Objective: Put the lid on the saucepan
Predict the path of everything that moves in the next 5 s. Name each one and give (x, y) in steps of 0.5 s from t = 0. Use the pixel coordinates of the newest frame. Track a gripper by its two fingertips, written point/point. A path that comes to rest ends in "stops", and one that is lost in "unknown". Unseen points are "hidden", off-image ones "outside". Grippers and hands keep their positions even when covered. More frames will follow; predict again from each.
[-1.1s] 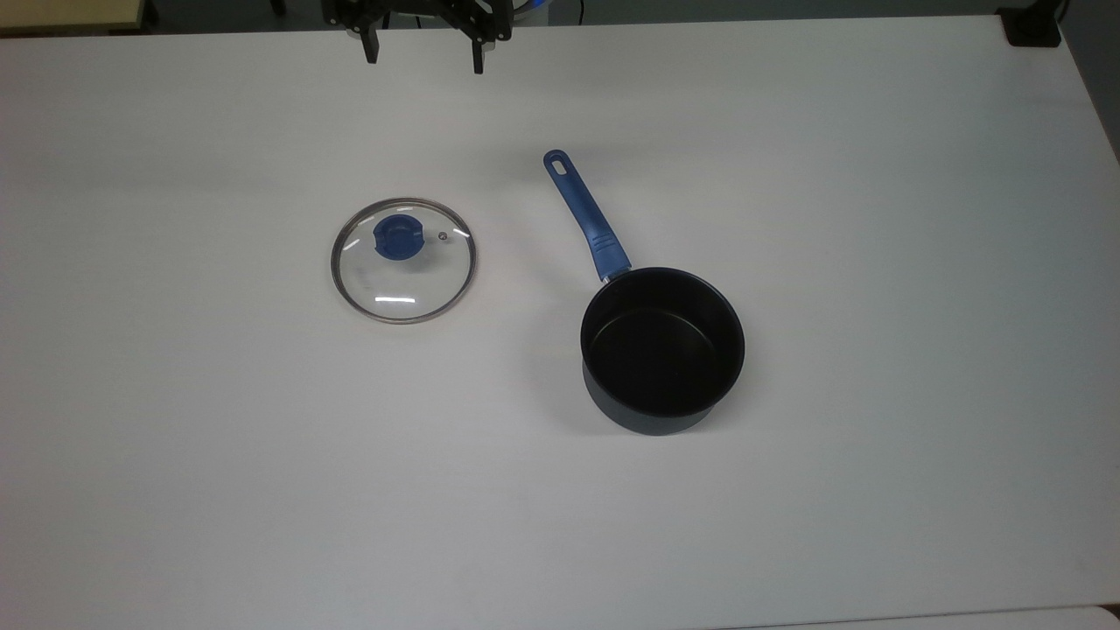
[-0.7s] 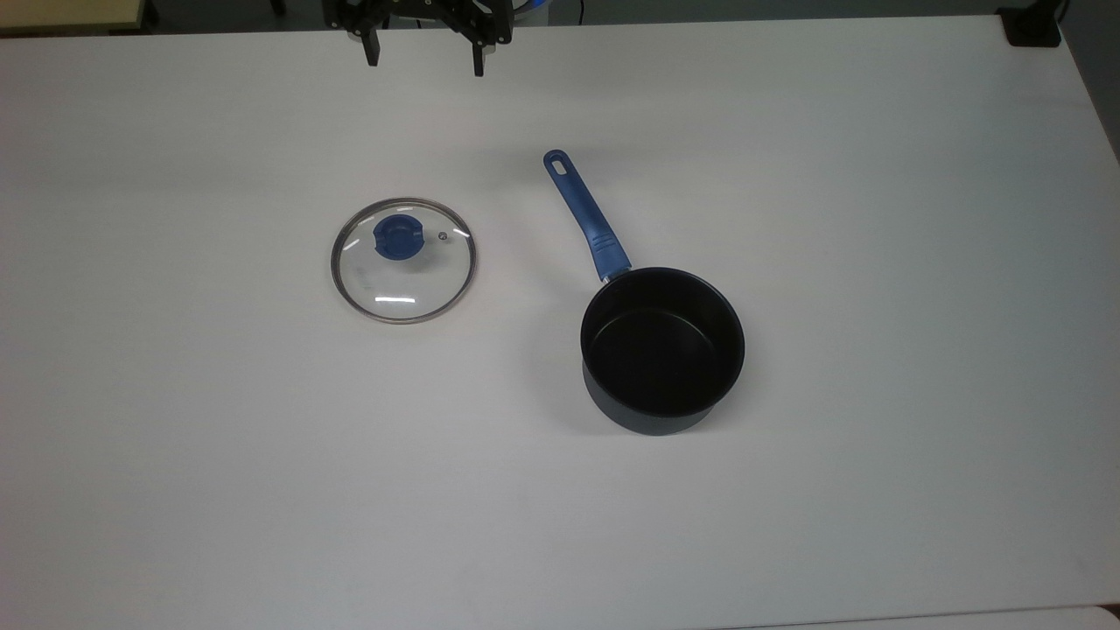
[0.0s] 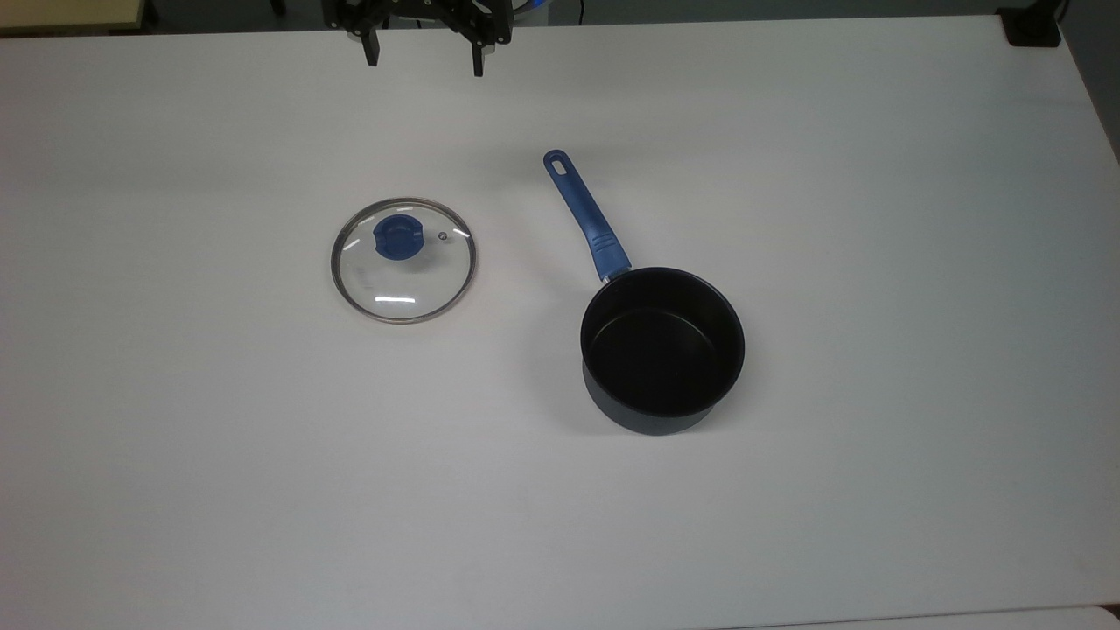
glass lid with blue knob: (404, 259) (404, 259) (404, 259) (404, 259) (404, 259) (404, 259) (402, 259) (390, 246) (422, 235) (581, 265) (663, 313)
gripper: (379, 58)/(475, 68) (380, 62)/(475, 72) (381, 71)/(476, 79) (354, 153)/(441, 139) (346, 225)/(419, 209) (364, 244)/(427, 229) (374, 251)/(423, 239) (368, 236)/(416, 226) (390, 217)/(446, 218) (557, 245)/(615, 253) (646, 298)/(701, 307)

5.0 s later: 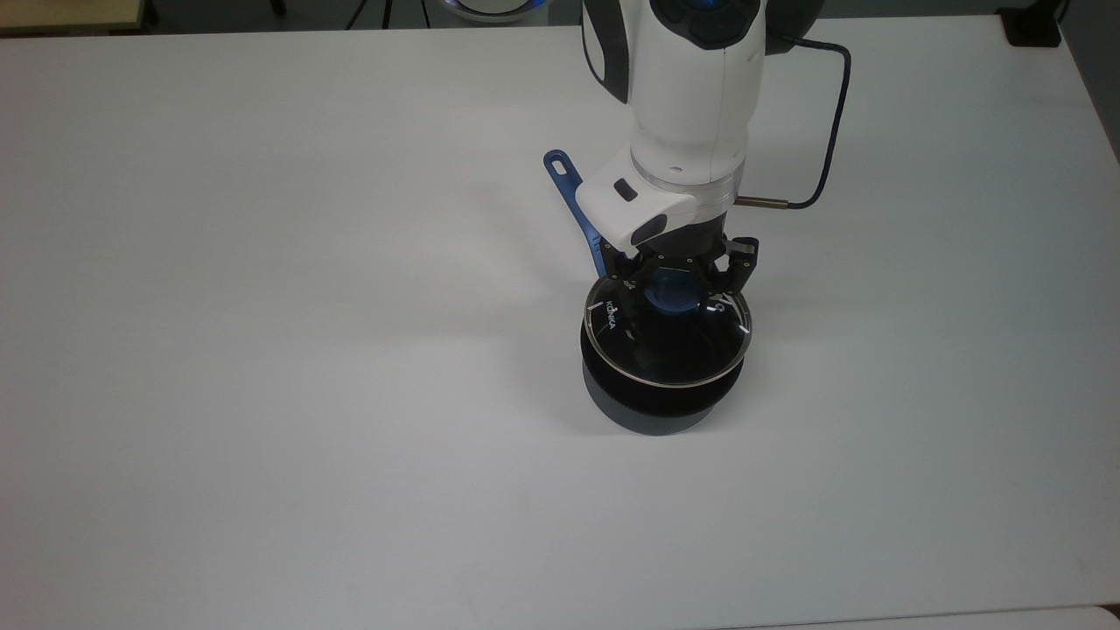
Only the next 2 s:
gripper: (646, 299)/(700, 307) (647, 303)/(703, 312) (646, 313)/(702, 322) (626, 306)/(713, 320) (519, 209)/(609, 222)

